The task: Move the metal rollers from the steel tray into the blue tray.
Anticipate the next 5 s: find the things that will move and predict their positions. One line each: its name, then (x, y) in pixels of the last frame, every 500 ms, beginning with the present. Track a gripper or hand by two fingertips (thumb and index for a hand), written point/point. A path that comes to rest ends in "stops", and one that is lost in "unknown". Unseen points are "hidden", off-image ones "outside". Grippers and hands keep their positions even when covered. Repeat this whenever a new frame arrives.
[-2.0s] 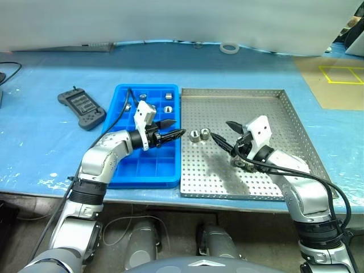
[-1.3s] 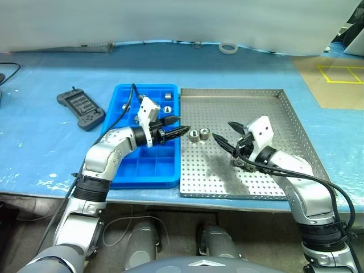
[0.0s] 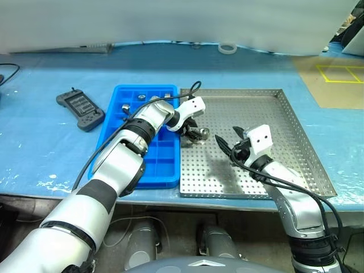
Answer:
metal roller: (193, 135) (196, 138) (196, 138) (197, 138) (193, 129) (211, 105) (212, 89) (213, 90) (214, 91) (218, 84) (219, 83)
metal roller: (204, 134) (206, 136) (206, 136) (207, 138) (200, 128) (208, 114) (209, 101) (212, 102) (215, 104) (218, 98) (219, 97)
left gripper: (202, 138)/(197, 126) (210, 144)/(202, 132) (209, 145)/(203, 133) (209, 145)/(204, 134) (204, 135)/(201, 126) (218, 109)/(213, 100) (217, 92)/(211, 87) (219, 91)/(213, 88) (222, 90)/(216, 88) (226, 84)/(219, 82) (226, 83)/(220, 81)
right gripper: (215, 135)/(233, 127) (213, 134)/(231, 126) (213, 134)/(230, 126) (211, 133)/(229, 124) (214, 131)/(231, 118) (207, 139)/(220, 120) (205, 128)/(221, 112) (207, 116)/(225, 104) (208, 104)/(230, 96) (209, 101)/(225, 96) (209, 100)/(224, 96)

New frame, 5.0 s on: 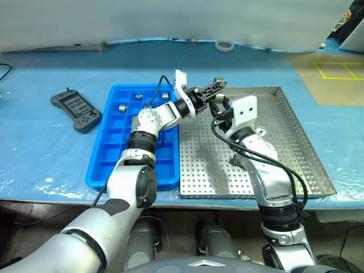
metal roller: (219, 83) (201, 80) (139, 50) (145, 41) (146, 42) (148, 42) (150, 42) stops
metal roller: (219, 97) (210, 88) (143, 56) (151, 43) (152, 43) (155, 44) (156, 44) stops
metal roller: hidden (247, 163) (253, 164) (253, 164) (253, 165) (254, 165) (255, 165) stops
left gripper: (226, 83)/(220, 81) (207, 83)/(200, 79) (178, 67)/(173, 65) (184, 73)/(180, 73) (186, 86)/(181, 84) (187, 99)/(183, 94) (181, 99)/(176, 94) (177, 101)/(173, 97) (180, 94)/(176, 92) (183, 95)/(178, 92) (184, 100)/(179, 96)
right gripper: (209, 100)/(224, 96) (223, 109)/(231, 105) (222, 117)/(229, 111) (219, 116)/(226, 110) (216, 118)/(226, 109) (210, 121)/(231, 103) (208, 116)/(230, 100) (209, 117)/(231, 101) (212, 118)/(234, 102) stops

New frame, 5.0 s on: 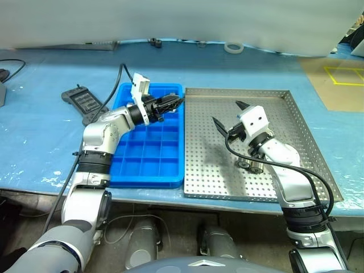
left gripper: (184, 100)/(179, 96) (185, 101)/(181, 97) (188, 100)/(184, 97) (191, 100)/(186, 97) (190, 101)/(185, 98) (189, 101)/(184, 98) (188, 102)/(183, 99) (190, 100)/(184, 98) (191, 99)/(186, 96) (193, 98)/(188, 95) (199, 98)/(193, 94)
right gripper: (213, 117)/(235, 101) (215, 117)/(238, 101) (216, 117)/(239, 101) (217, 116)/(240, 101) (216, 115)/(239, 100) (215, 114)/(239, 98) (214, 113)/(237, 98) (214, 113)/(238, 98) (216, 111)/(240, 95) (217, 110)/(241, 92) (227, 108)/(251, 91)

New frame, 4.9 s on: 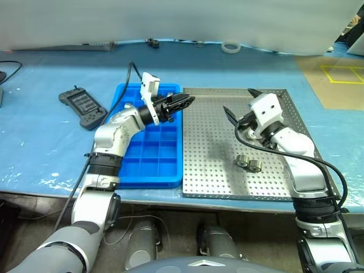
metal roller: (150, 42) (145, 43) (144, 43) (149, 44) (172, 66) (201, 102) (201, 113) (193, 118) hidden hidden hidden
metal roller: (155, 44) (150, 45) (150, 45) (155, 46) (178, 68) (208, 106) (209, 117) (202, 122) hidden hidden hidden
metal roller: (242, 161) (239, 160) (239, 159) (243, 161) (242, 161) (235, 158) (231, 154) (228, 151) (233, 152) (238, 154) (239, 153)
metal roller: (255, 165) (251, 164) (252, 164) (255, 165) (255, 165) (247, 161) (243, 157) (240, 152) (244, 152) (250, 152) (250, 151)
left gripper: (195, 97)/(190, 94) (212, 99)/(207, 94) (220, 106)/(214, 101) (211, 140)/(207, 134) (229, 152)/(226, 141) (239, 163)/(236, 147) (238, 160)/(234, 147) (234, 153)/(229, 145) (238, 151)/(231, 138) (243, 150)/(235, 133) (247, 155)/(238, 134)
right gripper: (223, 106)/(247, 89) (241, 117)/(268, 103) (255, 126)/(283, 112) (256, 139)/(283, 124) (260, 144)/(288, 128) (264, 145)/(294, 132) (266, 144)/(298, 131) (268, 142)/(300, 130) (260, 140)/(290, 125) (256, 138)/(284, 121) (257, 135)/(285, 118)
human hand on the left: outside outside outside (91, 149)/(83, 168) (90, 150)/(84, 171) (81, 155)/(77, 177) outside outside outside outside outside
human hand on the right: outside outside outside (125, 52)/(130, 49) (162, 70)/(169, 65) (201, 108)/(210, 100) outside outside outside outside outside

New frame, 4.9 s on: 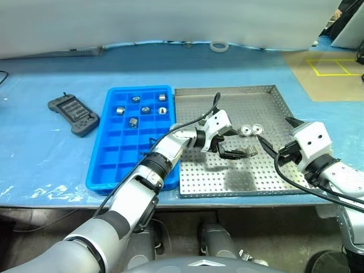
metal roller: hidden hidden hidden (193, 119) (189, 119) (185, 118) (198, 119) (210, 120) stops
metal roller: hidden hidden hidden (202, 122) (199, 122) (195, 122) (207, 123) (220, 124) stops
metal roller: (239, 153) (237, 152) (234, 150) (230, 149) (228, 143) (226, 137) (200, 130) (201, 133) (205, 135) (204, 133) (187, 120)
metal roller: (251, 151) (248, 150) (245, 148) (242, 147) (238, 140) (235, 134) (212, 126) (214, 130) (219, 131) (222, 131) (225, 129)
left gripper: (247, 155)/(239, 133) (243, 155)/(234, 136) (239, 156)/(229, 138) (237, 157)/(225, 140) (234, 148)/(226, 137) (231, 139)/(226, 133) (205, 132)/(199, 123) (206, 135)/(199, 125) (211, 137)/(204, 127) (209, 135)/(203, 125) (193, 121)/(187, 113)
right gripper: (257, 135)/(284, 118) (259, 137)/(287, 121) (261, 140)/(290, 124) (263, 143)/(292, 128) (261, 137)/(290, 122) (258, 131)/(288, 115) (232, 123)/(255, 102) (212, 138)/(224, 112) (212, 142)/(220, 119) (216, 140)/(222, 122) (218, 136)/(224, 119)

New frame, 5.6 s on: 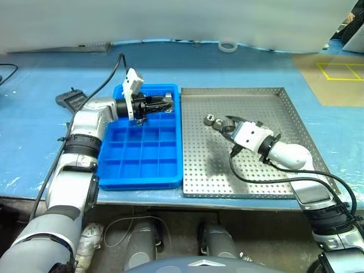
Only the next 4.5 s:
metal roller: (167, 104) (146, 115) (123, 121) (123, 129) (124, 133) (122, 134) hidden (117, 134) stops
metal roller: (229, 126) (230, 114) (229, 107) (231, 108) (230, 108) (220, 103) (214, 104) stops
left gripper: (172, 105)/(167, 98) (152, 115)/(145, 109) (129, 121)/(120, 116) (129, 127)/(118, 121) (142, 118)/(129, 109) (195, 106)/(184, 99) (219, 101)/(211, 96) (224, 102)/(216, 98) (224, 102)/(216, 98) (221, 98)/(214, 96)
right gripper: (221, 131)/(226, 116) (220, 117)/(229, 106) (217, 109)/(231, 101) (219, 110)/(233, 101) (219, 109)/(232, 101) (209, 106)/(220, 94) (204, 109)/(212, 94) (204, 111)/(211, 93) (205, 111)/(212, 93) (200, 114)/(214, 92)

